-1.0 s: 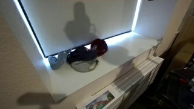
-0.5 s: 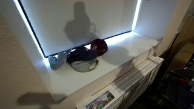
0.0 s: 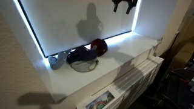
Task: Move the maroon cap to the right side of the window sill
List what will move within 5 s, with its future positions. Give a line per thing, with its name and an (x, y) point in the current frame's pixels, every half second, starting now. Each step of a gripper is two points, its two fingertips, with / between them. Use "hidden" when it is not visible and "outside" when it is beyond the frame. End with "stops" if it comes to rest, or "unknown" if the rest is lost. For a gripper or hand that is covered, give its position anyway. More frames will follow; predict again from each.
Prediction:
maroon cap: (99, 48) (99, 48) (99, 48) (99, 48) (99, 48) (99, 48) (99, 48) (99, 48) (100, 48) (101, 46) (117, 36)
gripper: (126, 14)/(115, 12) (125, 24)/(114, 23) (112, 28)/(102, 24) (106, 35)/(97, 31) (107, 41)/(99, 37) (108, 44)/(100, 41) (108, 47)/(100, 44) (107, 47)/(100, 45) (104, 47)/(102, 46) (103, 46)/(103, 46) (115, 32)/(114, 32)

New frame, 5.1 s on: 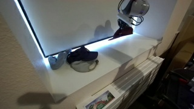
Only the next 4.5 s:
maroon cap: (122, 32) (145, 22) (157, 13) (163, 7) (152, 10) (147, 7) (144, 4) (133, 22) (135, 38) (135, 38)
gripper: (120, 30)/(120, 30) (142, 19)/(141, 19) (166, 6)/(166, 6) (164, 0)/(164, 0) (149, 5)/(149, 4) (150, 14)/(150, 14) outside outside stops

